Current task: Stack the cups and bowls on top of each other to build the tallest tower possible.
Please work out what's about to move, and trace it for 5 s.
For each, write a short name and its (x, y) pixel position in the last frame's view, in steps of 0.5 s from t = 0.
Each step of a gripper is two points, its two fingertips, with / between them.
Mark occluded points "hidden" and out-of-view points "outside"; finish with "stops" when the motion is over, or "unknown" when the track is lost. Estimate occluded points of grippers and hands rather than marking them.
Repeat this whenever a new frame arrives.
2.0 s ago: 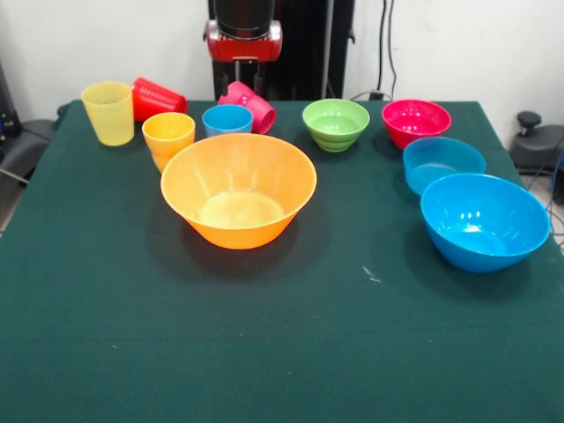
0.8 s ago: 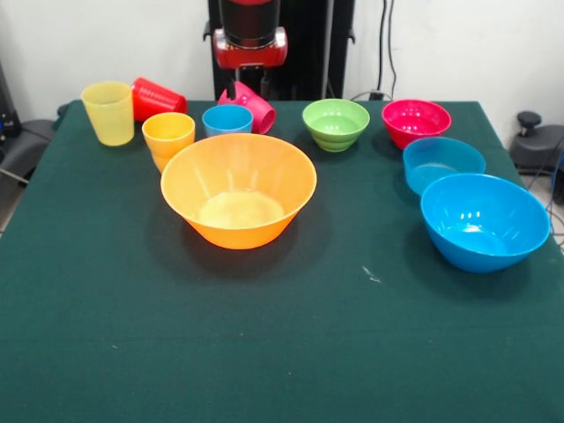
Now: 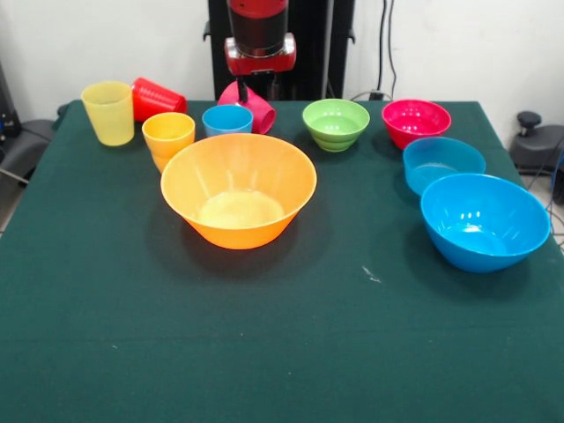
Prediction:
gripper: (276, 98)/(252, 101) (267, 97)/(242, 99) (255, 94)/(229, 95) (266, 102)/(241, 103) (269, 103)/(244, 104) (270, 103)/(245, 104) (268, 103)/(243, 104) (263, 103)/(238, 104) stops

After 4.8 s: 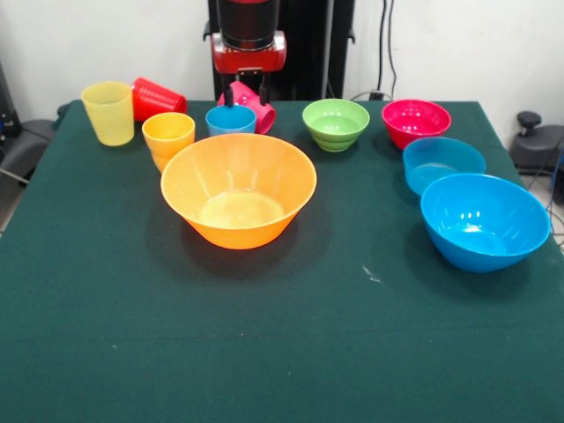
gripper: (263, 104)/(237, 106) (262, 106)/(237, 108) (266, 113)/(240, 115) (268, 116)/(243, 118) (271, 124)/(246, 127) (274, 135)/(249, 138) (273, 135)/(248, 138) (273, 135)/(248, 138) (267, 136)/(255, 137) (256, 136)/(256, 136) (255, 136)/(255, 136)

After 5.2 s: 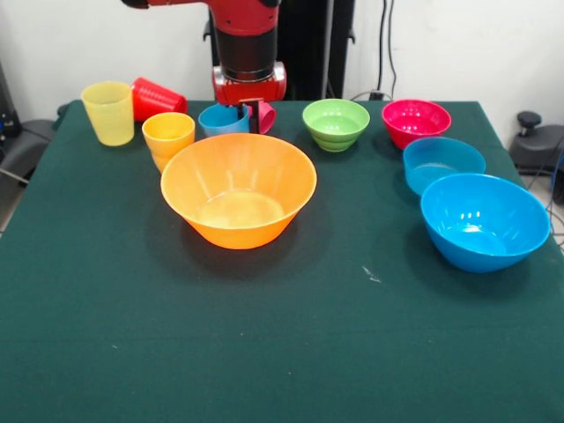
blue plastic cup: (226, 135) (214, 124) (210, 113) (206, 103) (200, 88) (198, 80) (202, 80) (207, 83) (211, 90) (217, 109) (226, 123)
large orange bowl: (239, 189) (238, 193) (239, 202) stops
gripper: (253, 136)/(253, 136) (242, 128)/(242, 128) (238, 118)/(238, 118) (235, 107)/(235, 107) (232, 91)/(232, 91) (227, 84)/(227, 84) (234, 85)/(234, 85) (239, 88)/(239, 88) (242, 94)/(242, 94) (248, 113)/(248, 113) (257, 126)/(257, 126)

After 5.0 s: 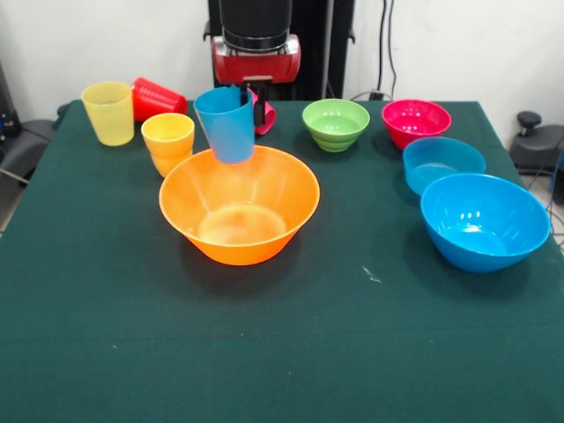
blue plastic cup: (226, 123) (234, 133) (237, 143) (240, 151) (246, 160) (244, 173) (243, 173) (239, 173) (236, 172) stops
gripper: (257, 126)/(257, 126) (265, 135)/(265, 135) (267, 145)/(267, 145) (269, 152)/(269, 152) (277, 162)/(277, 162) (275, 175)/(275, 175) (275, 175)/(275, 175) (268, 176)/(268, 176) stops

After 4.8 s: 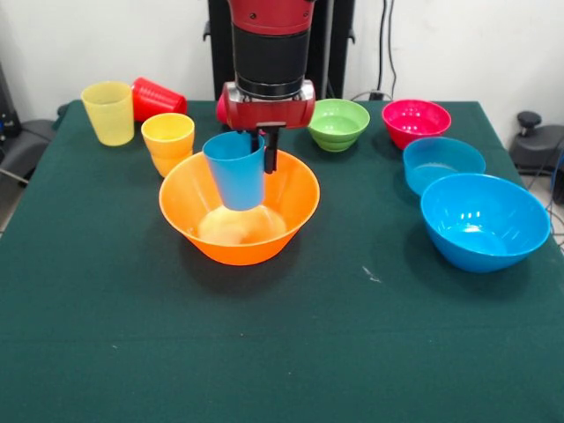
blue plastic cup: (235, 169) (232, 169) (228, 169) (237, 180) (242, 186) (237, 187) (233, 186) (233, 184) stops
gripper: (267, 172)/(267, 172) (264, 172)/(264, 172) (259, 172)/(259, 172) (265, 180)/(265, 180) (273, 186)/(273, 186) (267, 190)/(267, 190) (260, 187)/(260, 187) (261, 184)/(261, 184) stops

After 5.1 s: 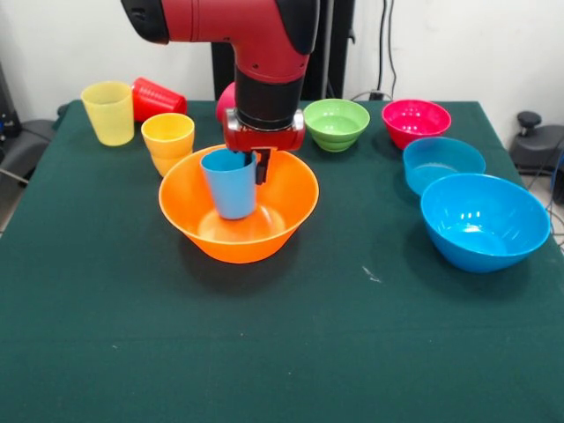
blue plastic cup: (229, 182) (227, 185) (228, 189) (229, 193) stops
gripper: (257, 183)/(257, 183) (254, 187)/(254, 187) (255, 191)/(255, 191) (256, 198)/(256, 198) (258, 200)/(258, 200) (259, 200)/(259, 200) (273, 200)/(244, 200) (273, 200)/(244, 200) (268, 194)/(238, 194) (257, 178)/(226, 176) (259, 164)/(227, 162)

